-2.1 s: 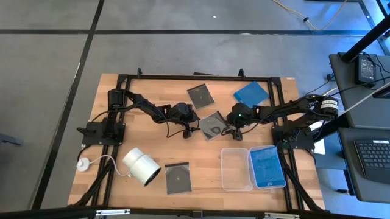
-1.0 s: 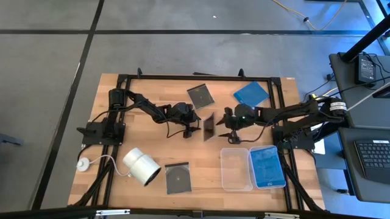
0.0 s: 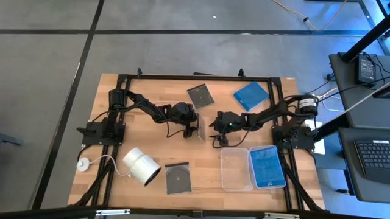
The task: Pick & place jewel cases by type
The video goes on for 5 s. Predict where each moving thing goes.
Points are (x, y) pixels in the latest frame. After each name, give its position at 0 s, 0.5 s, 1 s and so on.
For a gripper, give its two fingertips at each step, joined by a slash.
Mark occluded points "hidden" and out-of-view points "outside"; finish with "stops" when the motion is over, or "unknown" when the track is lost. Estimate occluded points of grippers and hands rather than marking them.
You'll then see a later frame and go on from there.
black CD jewel case: (201, 127) (200, 127) (200, 127) (200, 127) (200, 127) (200, 127) (200, 127) (201, 127) (202, 125) (205, 121) (225, 128)
robot's left gripper: (200, 121)/(200, 130) (200, 122)/(200, 131) (201, 122)/(200, 130) (201, 121)/(201, 130) (201, 120)/(201, 129) (202, 120)/(202, 129) (202, 120)/(202, 129) (202, 120)/(202, 129) (200, 120)/(200, 129) (194, 110)/(194, 120) (187, 108)/(188, 117)
robot's right gripper: (210, 137)/(209, 126) (208, 134)/(208, 124) (212, 133)/(215, 123) (208, 133)/(213, 122) (198, 144)/(204, 133) (192, 141)/(201, 132) (194, 139)/(201, 132) (197, 135)/(199, 133) (199, 133)/(200, 131) (209, 129)/(211, 128) (230, 129)/(231, 127)

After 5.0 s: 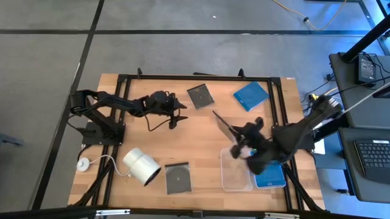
black CD jewel case: (225, 128) (241, 156) (239, 163) (236, 170) (238, 172) (237, 172) (233, 170) stops
blue disc case: (251, 96) (251, 96) (251, 96) (251, 96) (251, 96) (251, 96) (251, 96) (251, 96) (251, 96) (251, 96) (244, 100)
robot's left gripper: (187, 108)/(188, 117) (187, 109)/(188, 118) (187, 109)/(188, 118) (186, 109)/(187, 118) (186, 109)/(187, 118) (189, 109)/(190, 118) (192, 117)/(191, 127) (189, 101)/(192, 110) (195, 98)/(199, 105) (199, 102)/(202, 111) (200, 106)/(203, 115)
robot's right gripper: (230, 129)/(231, 127) (246, 146)/(247, 145) (244, 154)/(245, 153) (240, 159)/(241, 158) (242, 161)/(244, 160) (245, 159)/(248, 157) (246, 145)/(249, 143) (243, 122)/(246, 120) (247, 106)/(252, 104) (241, 100)/(245, 99) (237, 105)/(240, 104)

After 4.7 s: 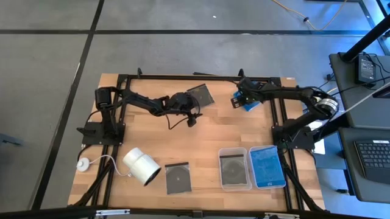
blue disc case: (250, 96) (240, 103) (235, 109) (231, 116) stops
robot's left gripper: (200, 105)/(203, 114) (200, 106)/(203, 115) (198, 109)/(201, 118) (201, 112)/(202, 121) (205, 114)/(205, 124) (210, 115)/(211, 125) (211, 115)/(212, 124) (213, 118)/(213, 128) (212, 118)/(213, 128) (217, 121)/(217, 130) (217, 122)/(217, 131)
robot's right gripper: (239, 101)/(243, 100) (233, 111)/(236, 109) (226, 131)/(229, 128) (229, 126)/(232, 123) (240, 121)/(244, 120) (240, 121)/(243, 119) (237, 122)/(243, 120) (235, 120)/(243, 119) (237, 120)/(245, 120) (234, 120)/(242, 120) (232, 121)/(240, 120)

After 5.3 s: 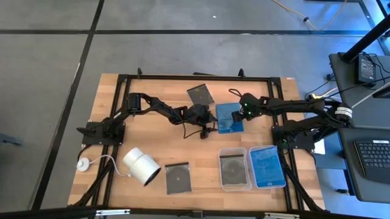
blue disc case: (229, 118) (230, 119) (230, 117) (215, 99) (224, 95) stops
robot's left gripper: (217, 122)/(217, 131) (217, 122)/(217, 131) (217, 122)/(217, 131) (217, 122)/(217, 131) (217, 122)/(217, 131) (216, 121)/(216, 130) (216, 121)/(216, 130) (208, 101)/(211, 110) (209, 87)/(212, 93) (211, 84)/(214, 90) (208, 90)/(210, 92)
robot's right gripper: (232, 120)/(239, 118) (232, 122)/(239, 120) (229, 123)/(235, 122) (218, 115)/(222, 113) (219, 115)/(223, 112) (214, 109)/(215, 101) (220, 97)/(225, 90) (228, 100)/(234, 94) (230, 99)/(238, 97) (228, 100)/(236, 99) (224, 100)/(231, 96)

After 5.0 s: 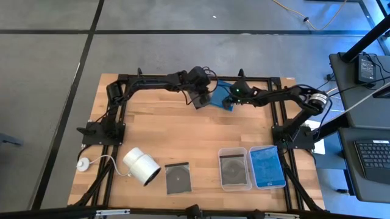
blue disc case: (224, 96) (218, 110) (216, 117) (216, 120) (219, 121) (220, 121) (221, 122) (222, 122) (221, 124) stops
black CD jewel case: (200, 97) (195, 111) (192, 121) (191, 125) stops
robot's left gripper: (208, 90)/(210, 92) (205, 110)/(205, 113) (201, 118)/(200, 121) (204, 118)/(202, 121) (205, 117)/(202, 120) (209, 115)/(205, 120) (211, 118)/(207, 122) (213, 121)/(209, 125) stops
robot's right gripper: (224, 100)/(231, 96) (223, 120)/(228, 113) (221, 129)/(225, 121) (221, 128)/(224, 120) (221, 125)/(227, 118) (227, 121)/(234, 117) (231, 123)/(239, 120) (225, 124)/(232, 122) (226, 126)/(232, 124) (226, 127)/(232, 125) (227, 129)/(233, 127)

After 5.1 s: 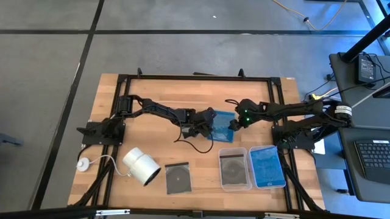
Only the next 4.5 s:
blue disc case: (221, 126) (221, 121) (221, 120) (221, 120) (221, 119) (222, 120) (224, 115) (234, 120) (249, 135) (264, 149)
robot's left gripper: (212, 122)/(209, 125) (211, 122)/(208, 125) (213, 121)/(210, 125) (212, 121)/(210, 125) (213, 121)/(210, 125) (213, 122)/(211, 125) (210, 116)/(209, 120) (190, 102)/(190, 105) (174, 95)/(174, 97) (172, 95)/(173, 97)
robot's right gripper: (227, 129)/(233, 127) (225, 120)/(230, 118) (221, 121)/(226, 119) (222, 121)/(226, 118) (223, 121)/(226, 119) (227, 122)/(227, 122) (226, 119)/(227, 118) (239, 115)/(239, 114) (257, 139)/(258, 138) (269, 151)/(270, 151)

